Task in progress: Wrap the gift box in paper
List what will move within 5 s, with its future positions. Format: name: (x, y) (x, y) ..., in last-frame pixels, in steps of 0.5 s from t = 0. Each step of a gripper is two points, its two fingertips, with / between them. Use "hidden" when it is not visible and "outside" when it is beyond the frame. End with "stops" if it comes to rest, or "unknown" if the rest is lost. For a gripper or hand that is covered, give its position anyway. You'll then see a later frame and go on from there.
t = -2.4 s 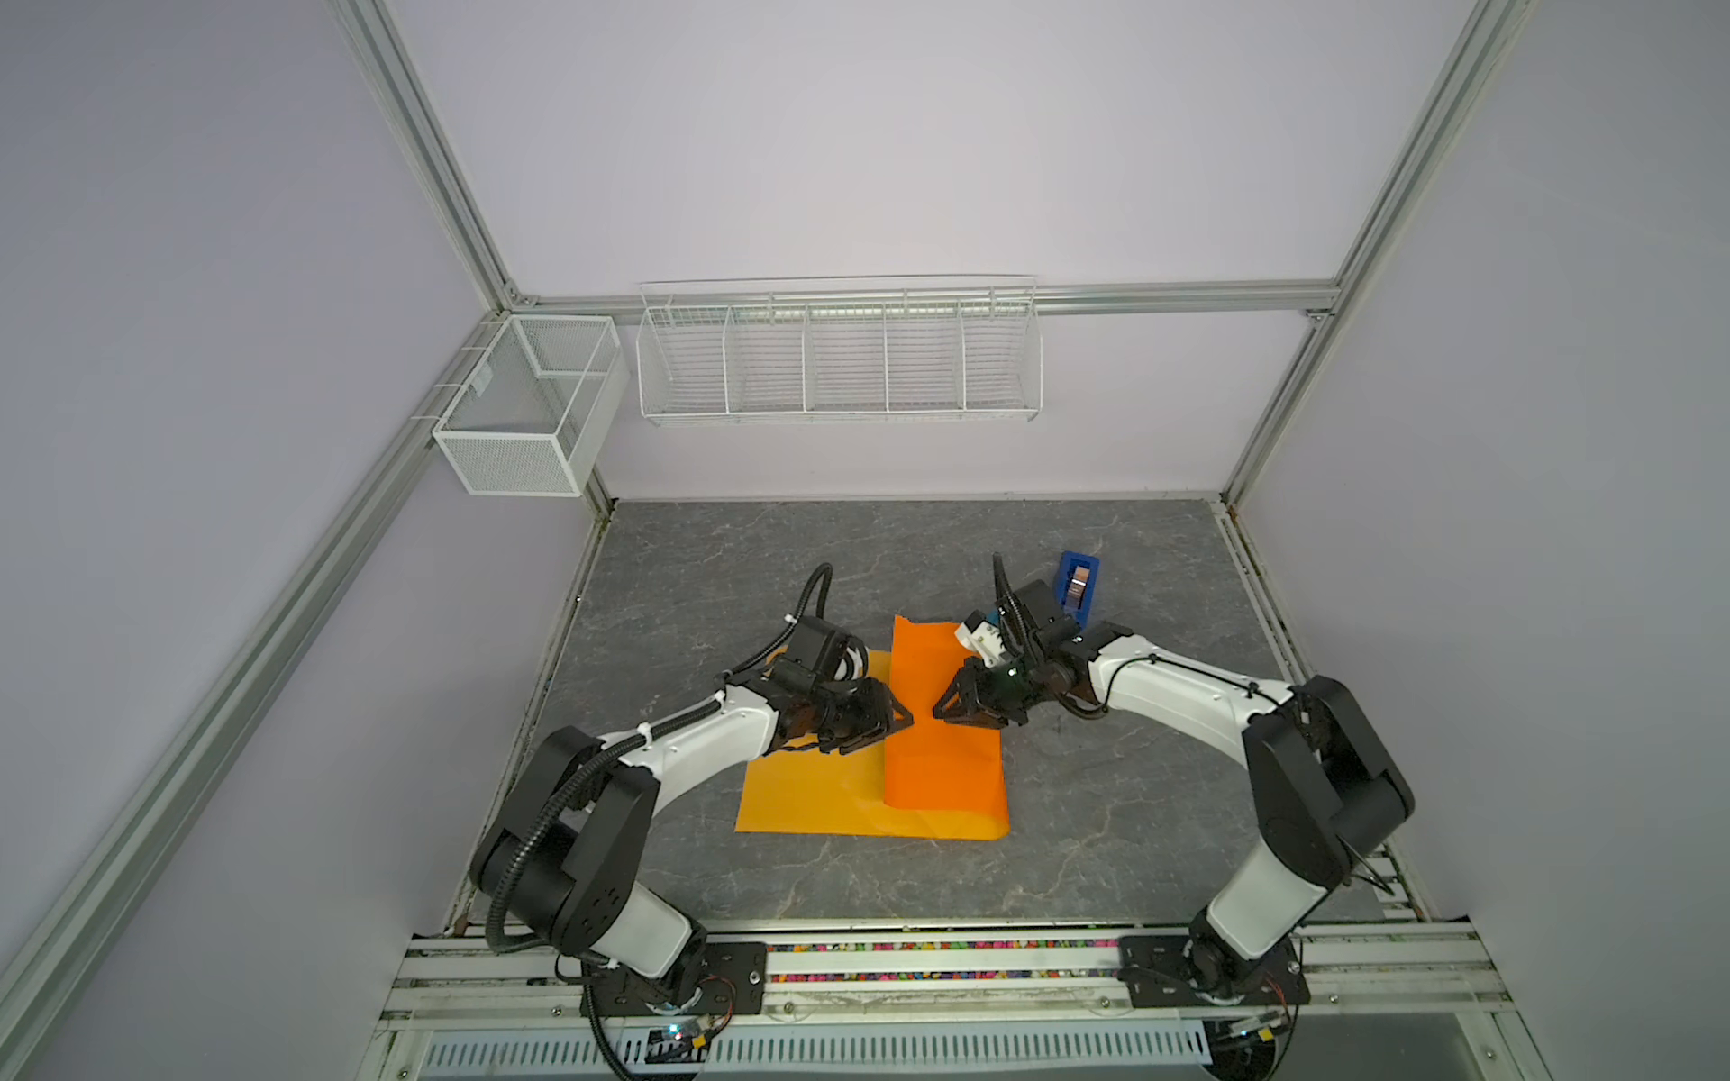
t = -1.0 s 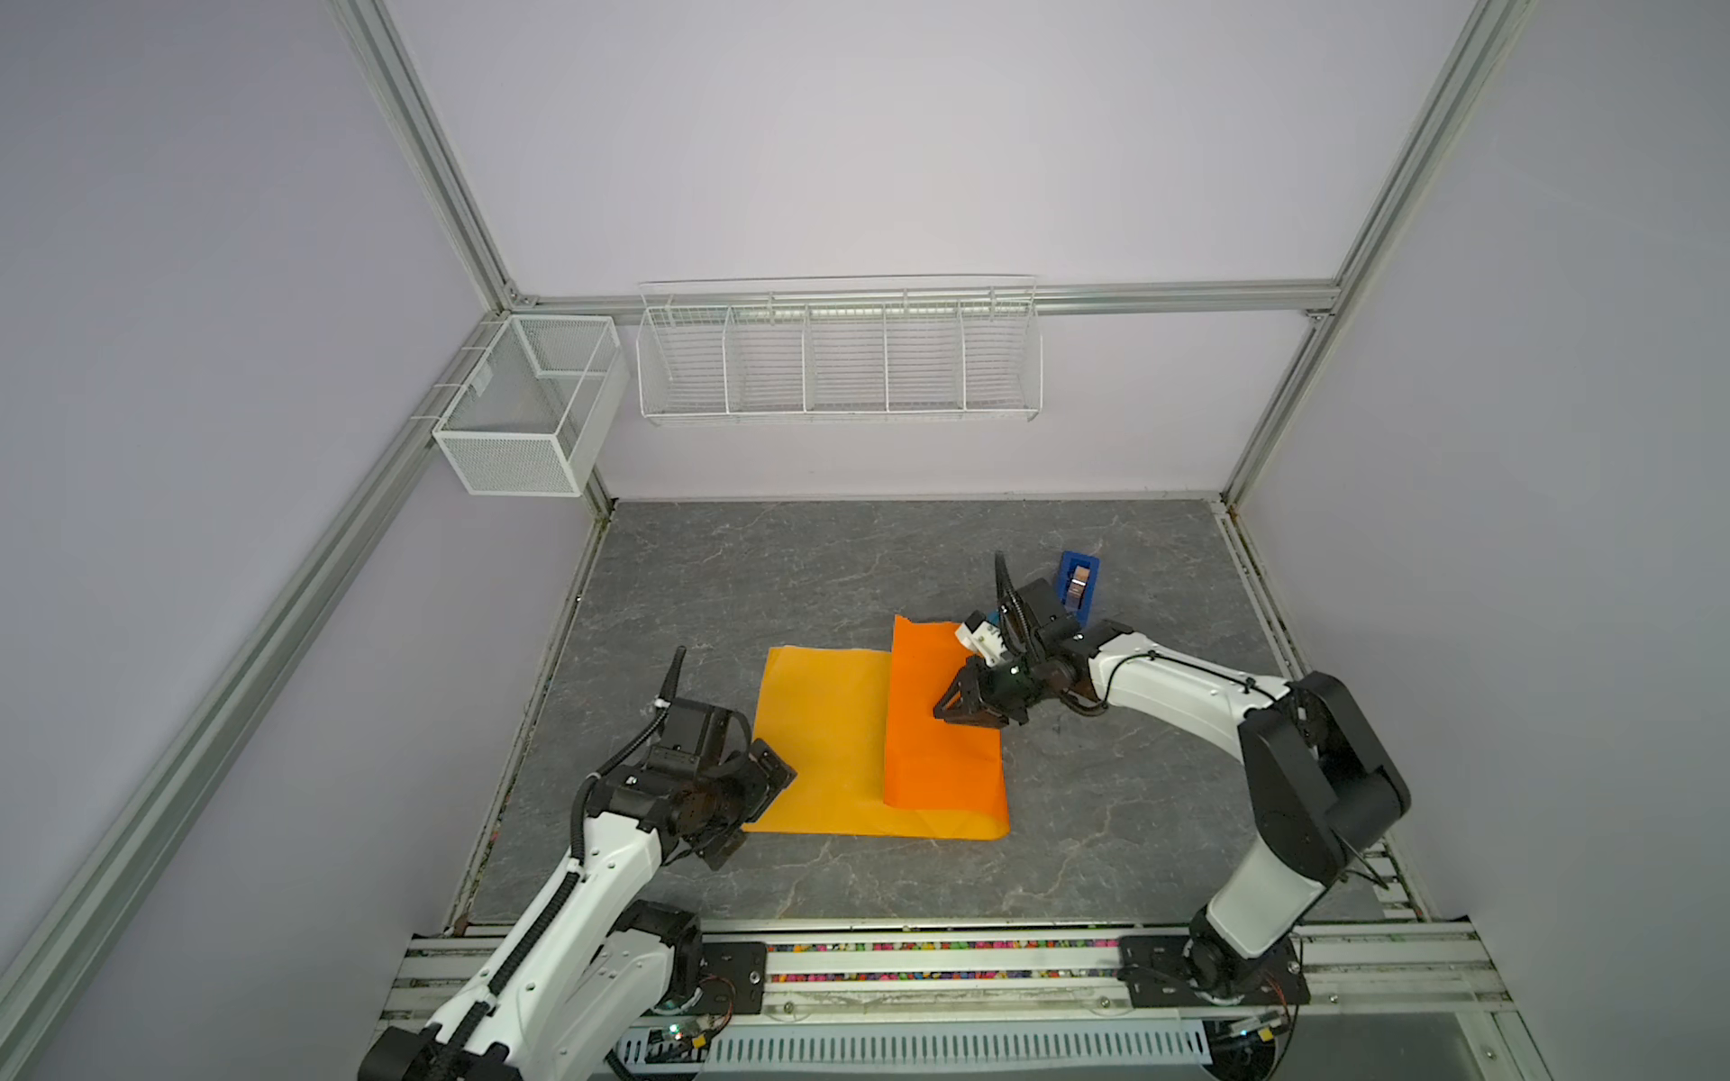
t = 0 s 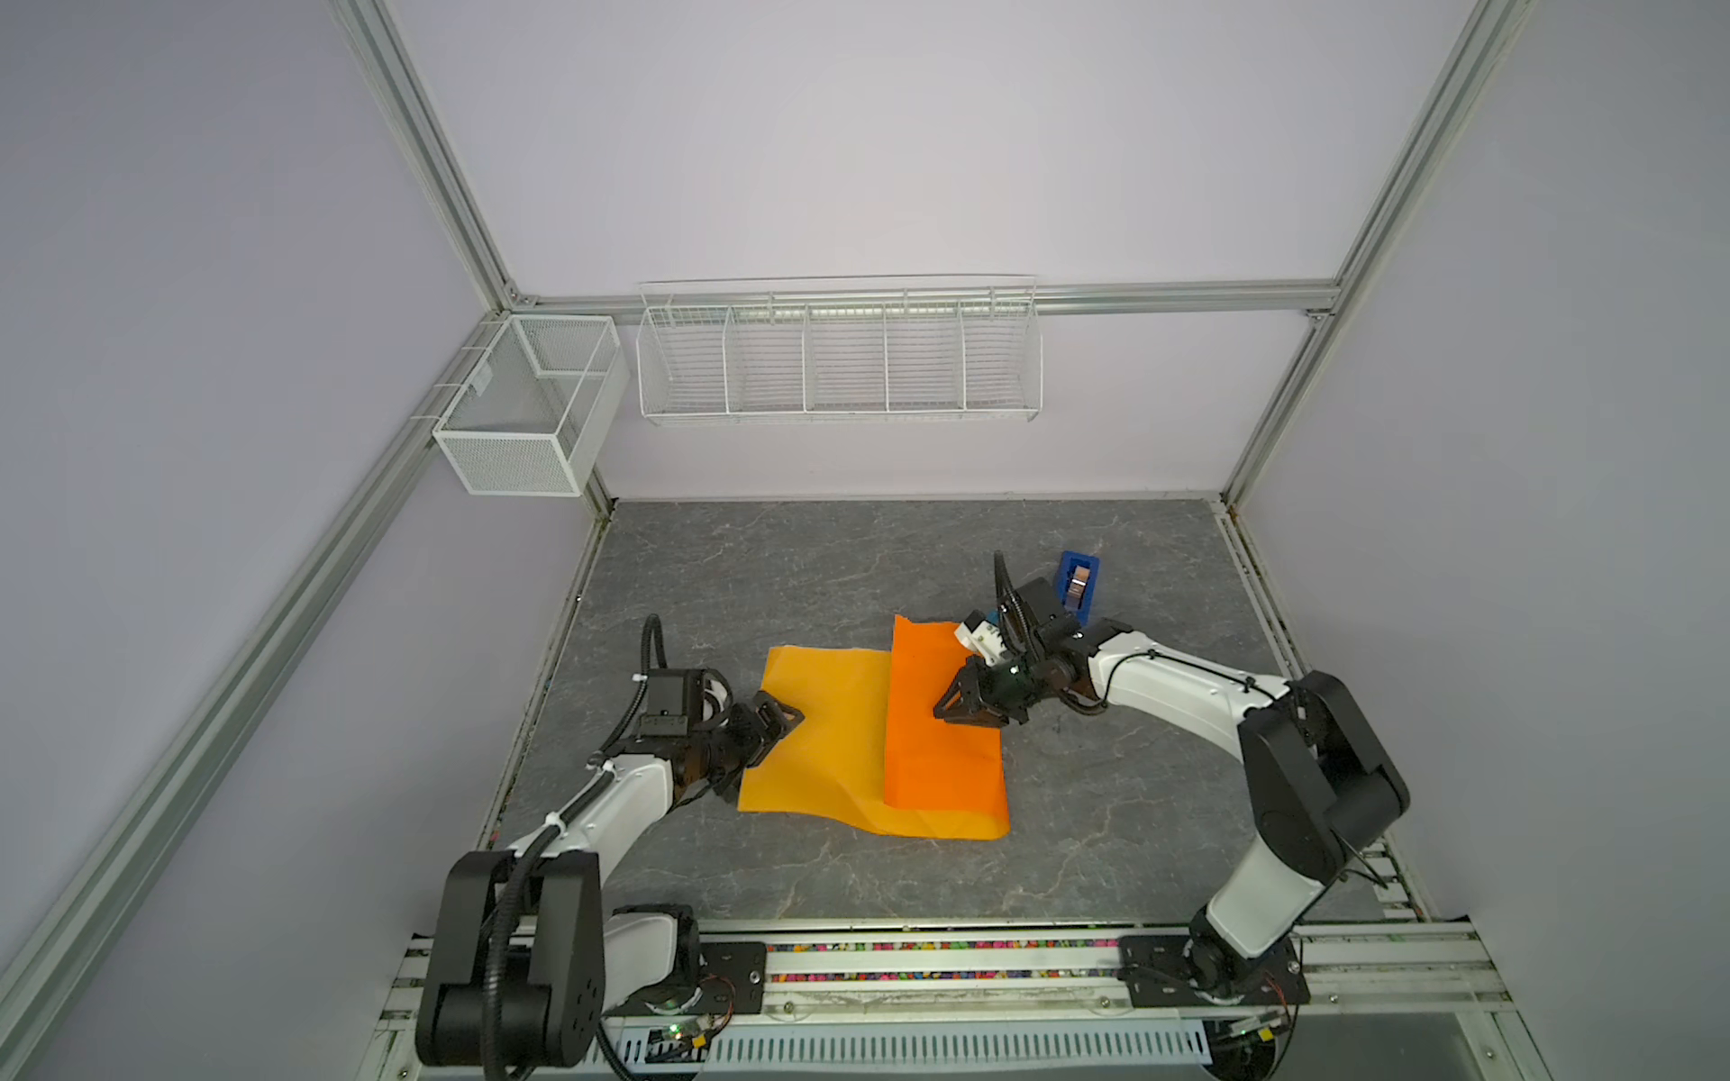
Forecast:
orange wrapping paper: (889, 735) (889, 735) (889, 735) (892, 735) (898, 732) (911, 730) (925, 730) stops
robot's left gripper: (762, 766)/(799, 717) (768, 727)/(787, 702) (765, 725)/(776, 713) (765, 718)/(769, 714) (790, 703)/(792, 702) (840, 681)/(842, 680) (889, 683)/(891, 682) (923, 704)/(925, 703) stops
robot's right gripper: (935, 714)/(946, 719) (935, 714)/(946, 719) (935, 715)/(946, 719) (934, 715)/(946, 719) (932, 716)/(944, 720) (931, 718)/(942, 722) (931, 718)/(942, 722) (931, 718)/(942, 722) (939, 714)/(955, 719) (987, 711)/(1007, 716) (985, 723)/(998, 726)

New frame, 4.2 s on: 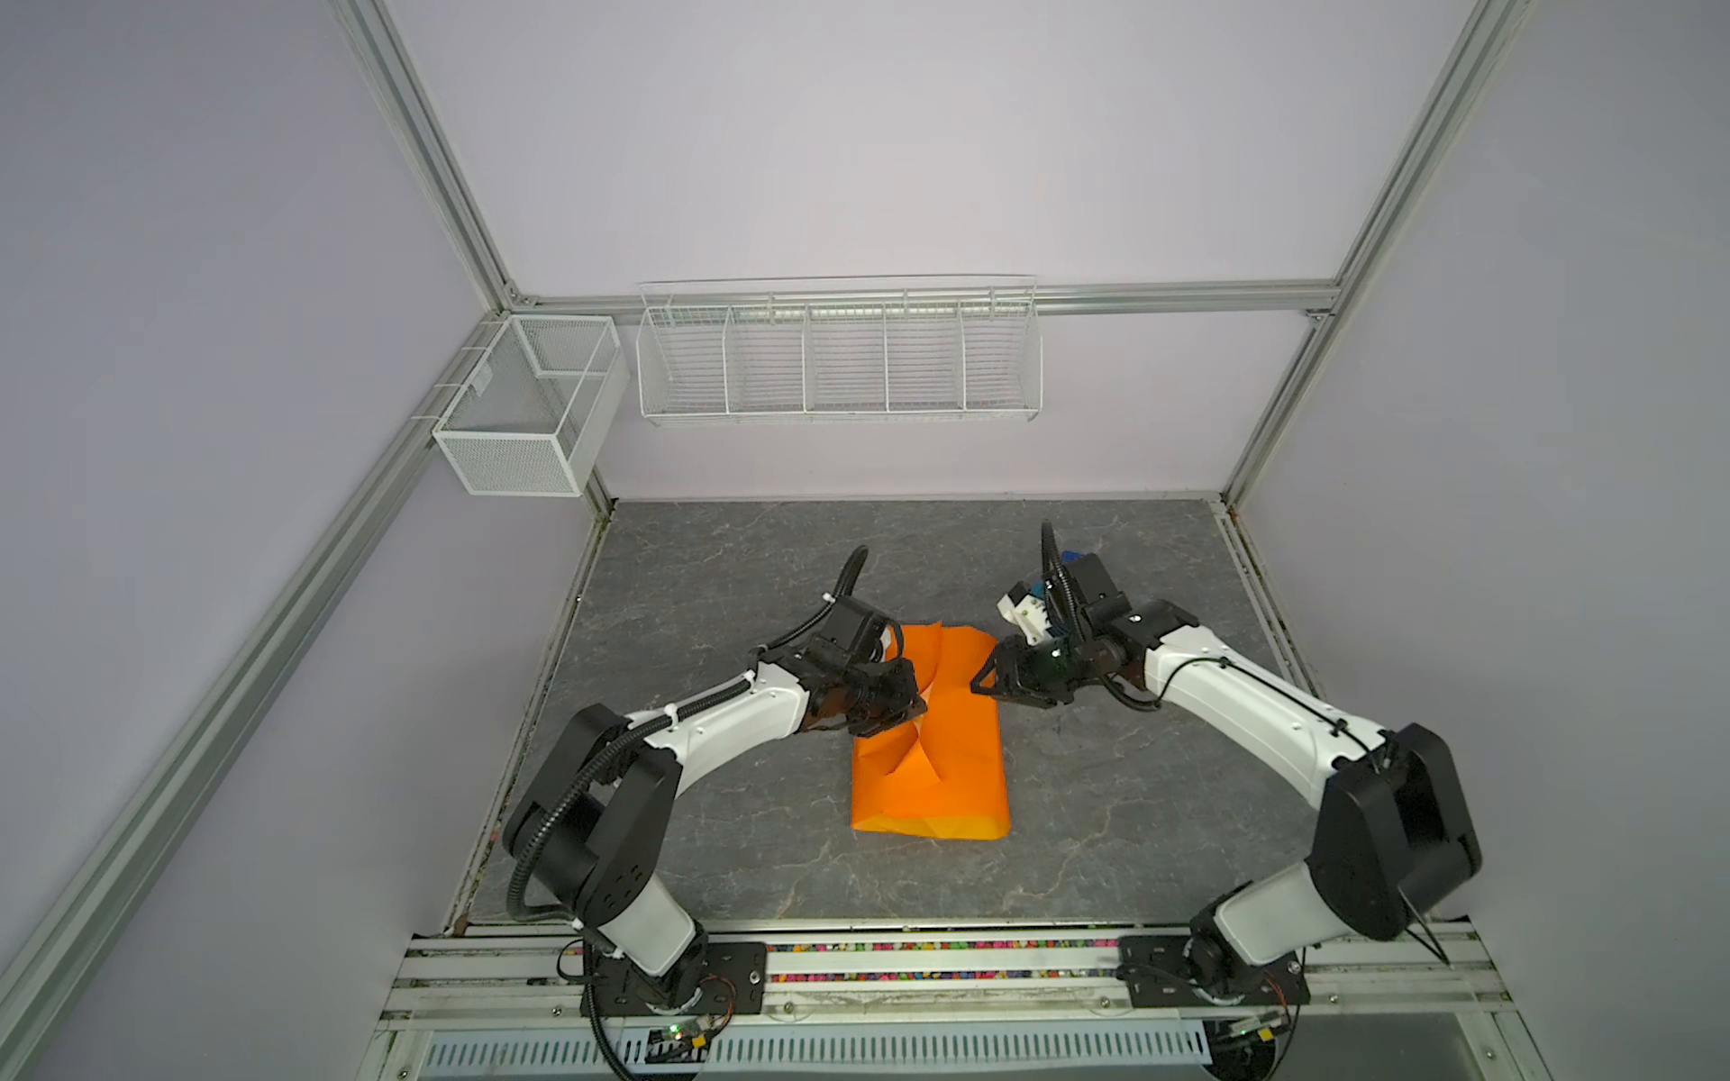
robot's left gripper: (921, 709)/(924, 708) (922, 708)/(924, 707) (923, 699)/(925, 698) (940, 689)/(942, 688) (958, 701)/(961, 700) (970, 709)/(972, 708) (977, 709)/(980, 708) stops
robot's right gripper: (971, 689)/(992, 695) (987, 723)/(1004, 728) (985, 723)/(997, 726) (984, 723)/(996, 726) (979, 723)/(991, 726) (976, 723)/(988, 727) (979, 724)/(991, 727) (982, 724)/(994, 727) (1005, 696)/(1027, 704) (985, 693)/(1002, 703) (981, 698)/(992, 705)

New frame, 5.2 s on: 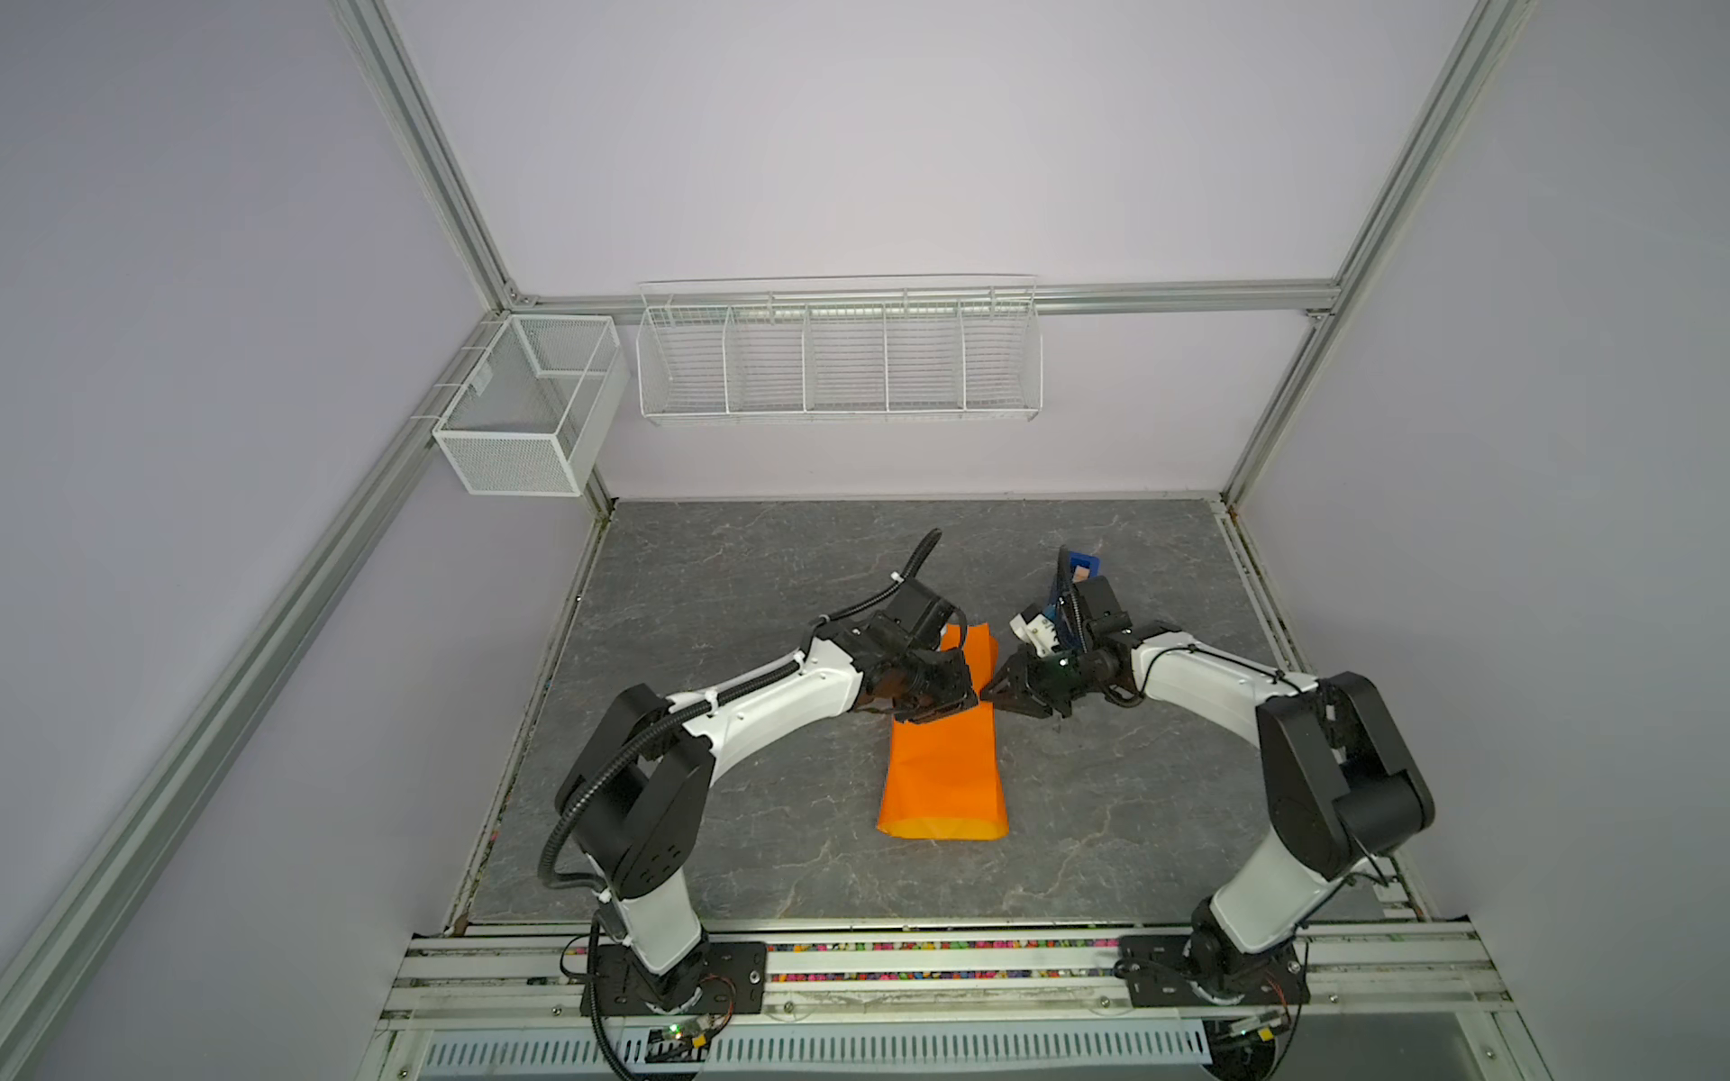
orange wrapping paper: (943, 735) (943, 733) (943, 732) (939, 732) (903, 737) (890, 735) stops
robot's left gripper: (963, 706)/(976, 701) (888, 717)/(925, 710) (888, 729)/(923, 723) (888, 729)/(922, 723) (848, 690)/(888, 682) (862, 716)/(882, 711) (878, 719)/(891, 715) stops
robot's right gripper: (981, 698)/(991, 705) (981, 698)/(991, 704) (979, 705)/(999, 716) (976, 722)/(990, 729) (940, 730)/(951, 738) (916, 723)/(927, 732) (915, 721)/(929, 731) (983, 648)/(999, 658) (1081, 594)/(1092, 609) (1074, 594)/(1081, 609) (1066, 598)/(1068, 606)

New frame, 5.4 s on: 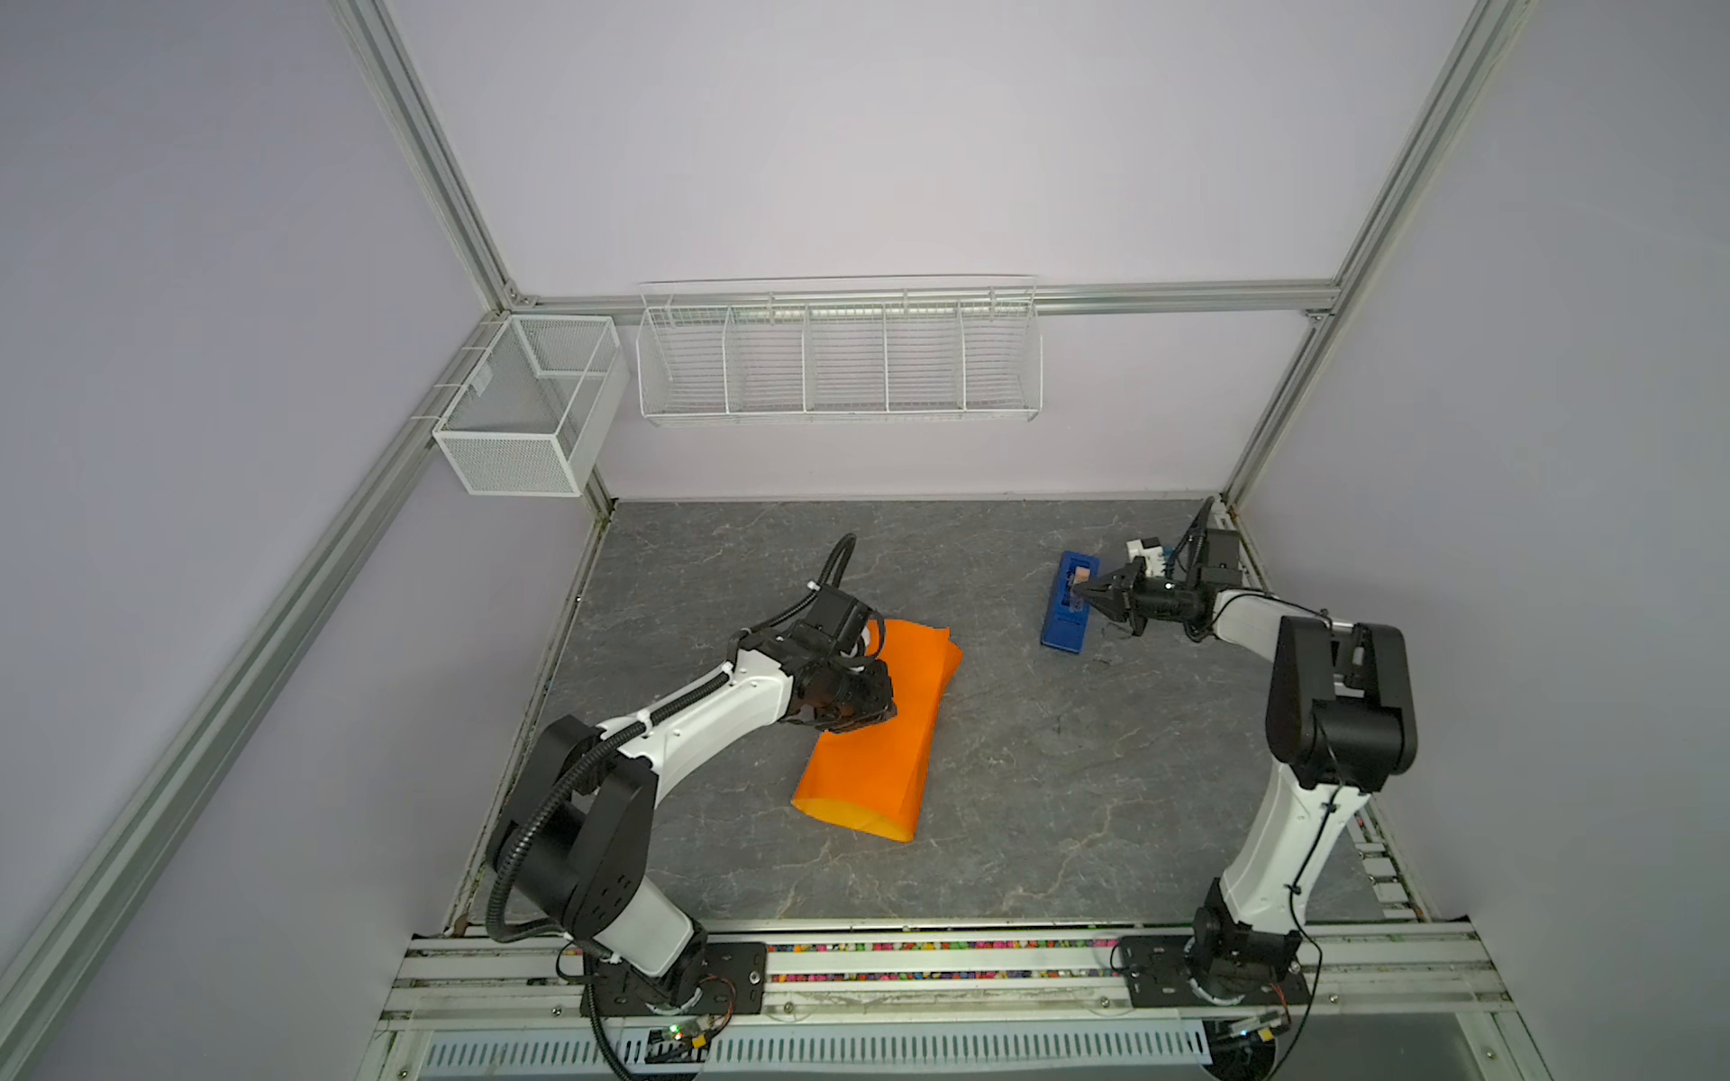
robot's right gripper: (1073, 588)/(1073, 590) (1060, 637)/(1061, 639) (1052, 674)/(1053, 676) (1066, 678)/(1067, 679) (1070, 702)/(1072, 703) (1007, 672)/(1008, 673) (909, 723)/(910, 723) (926, 746)/(927, 747) (927, 744)/(945, 747) (953, 733)/(968, 733) (907, 720)/(909, 720)

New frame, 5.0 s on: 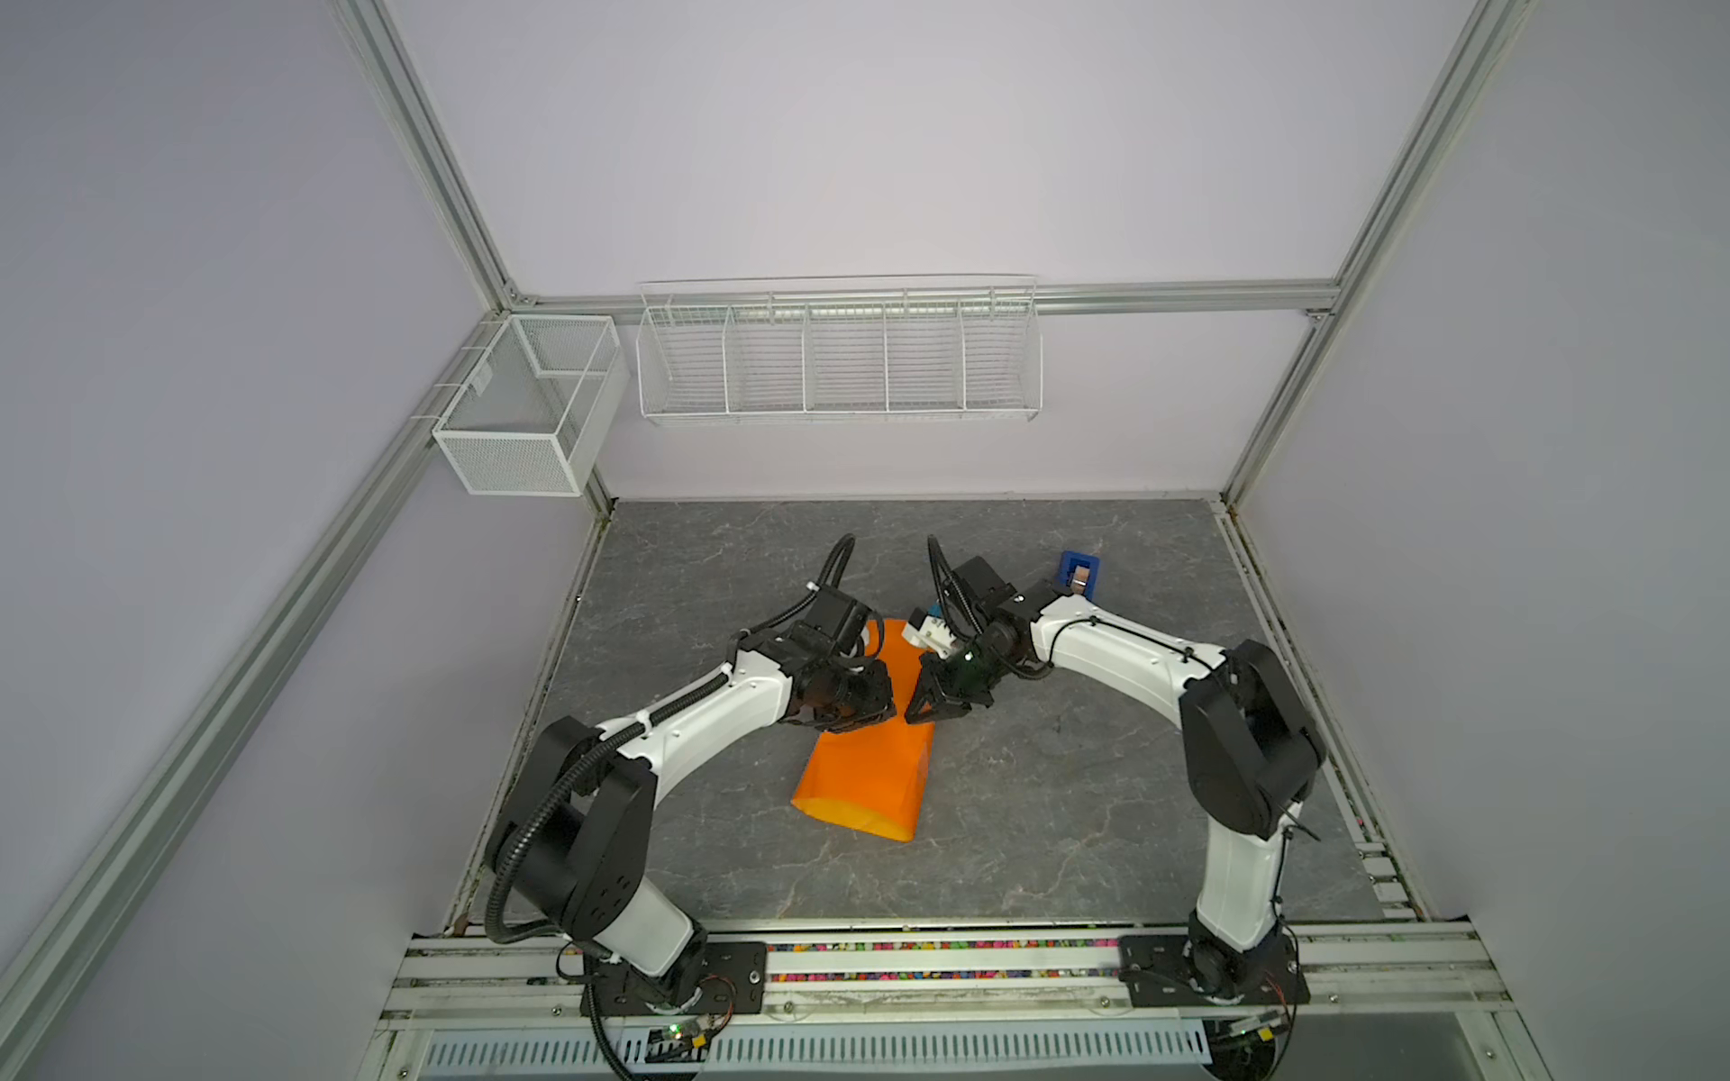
robot's left gripper: (883, 716)/(894, 712) (883, 716)/(894, 713) (883, 716)/(894, 713) (883, 716)/(894, 713) (883, 716)/(894, 713) (882, 716)/(894, 713) (882, 716)/(894, 712) (868, 708)/(894, 702) (810, 689)/(856, 683) (827, 703)/(869, 694) (863, 692)/(902, 679)
robot's right gripper: (907, 720)/(910, 720) (914, 749)/(917, 749) (925, 767)/(927, 768) (923, 776)/(925, 777) (914, 749)/(930, 756) (914, 749)/(923, 754) (919, 750)/(923, 752) (921, 730)/(954, 744) (904, 716)/(939, 731) (912, 698)/(939, 706) (939, 660)/(960, 667)

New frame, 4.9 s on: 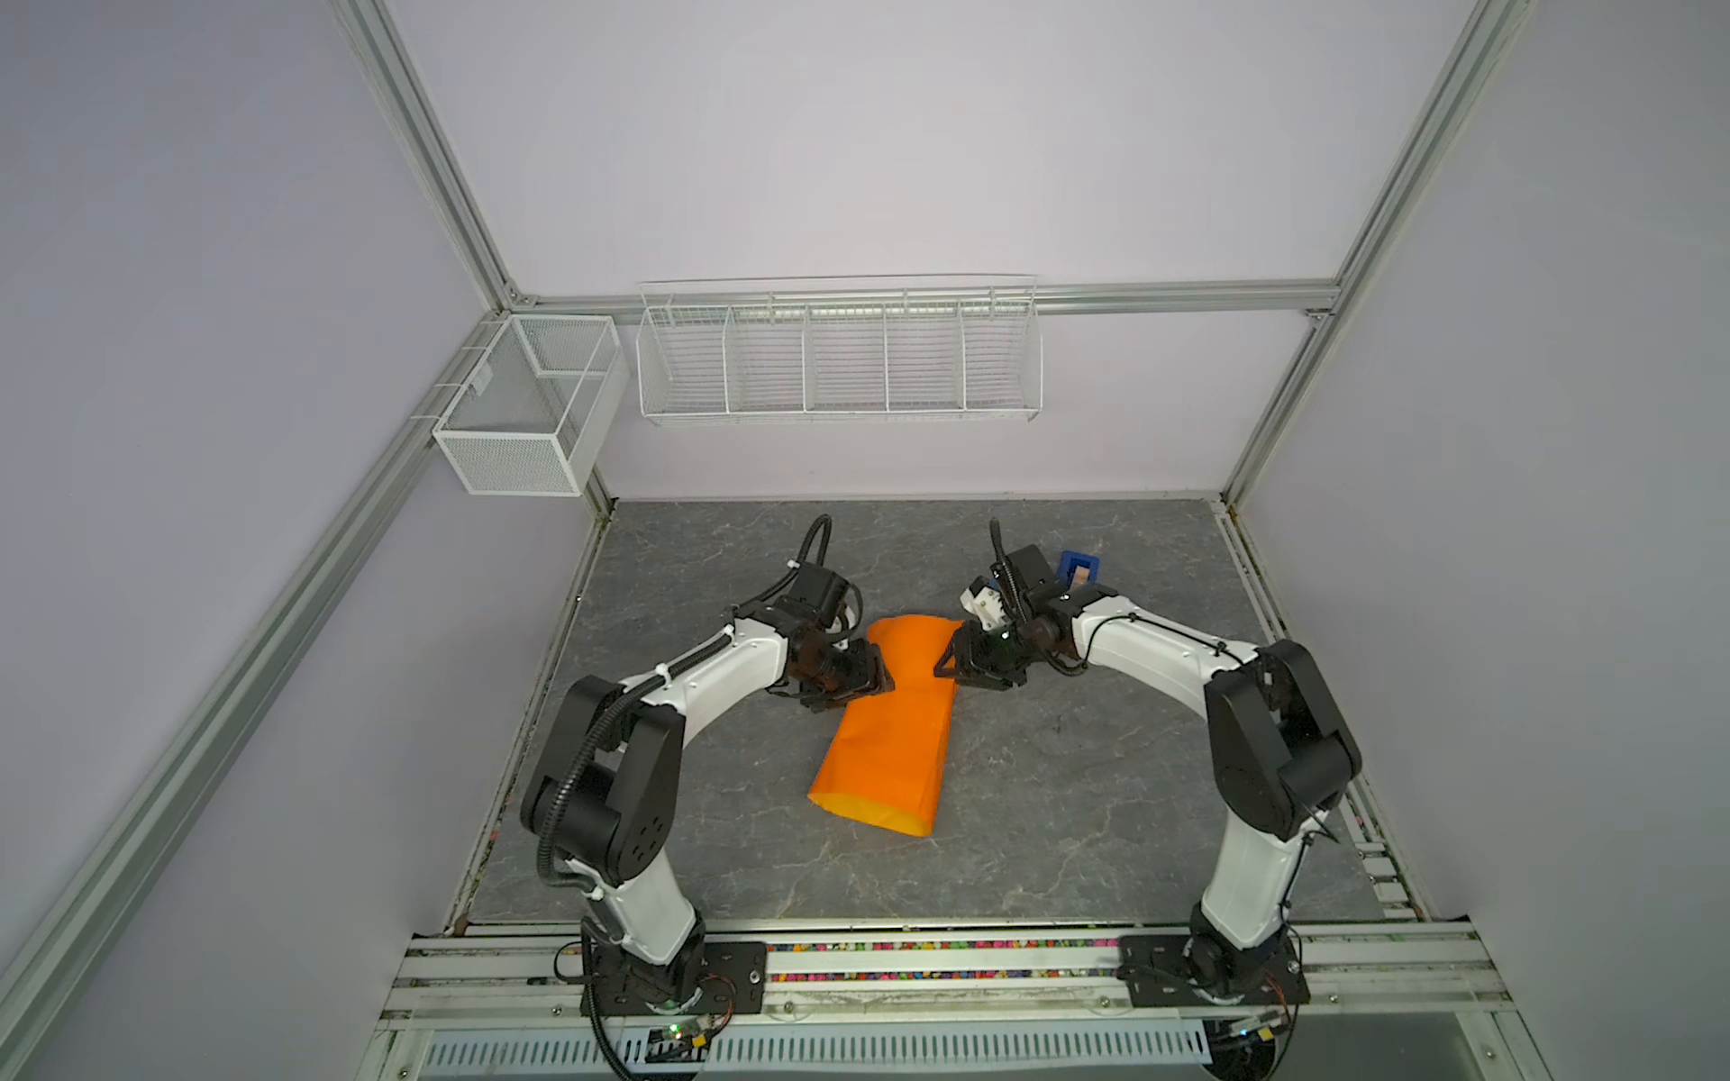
orange wrapping paper: (895, 724) (914, 693) (916, 676) (916, 676) (916, 676) (916, 675) (916, 674) (916, 669) (916, 661) stops
robot's left gripper: (853, 699)/(892, 687) (872, 664)/(910, 650) (857, 683)/(897, 670) (868, 711)/(907, 698) (856, 706)/(897, 693) (842, 725)/(884, 719) (846, 728)/(881, 723) (851, 728)/(881, 723) (856, 720)/(881, 716) (859, 706)/(876, 703) (865, 701)/(869, 700)
robot's right gripper: (935, 673)/(957, 680) (940, 626)/(959, 633) (957, 646)/(988, 657) (934, 682)/(963, 692) (942, 692)/(992, 699) (938, 728)/(989, 724) (951, 727)/(995, 723) (950, 713)/(980, 710) (952, 707)/(963, 706) stops

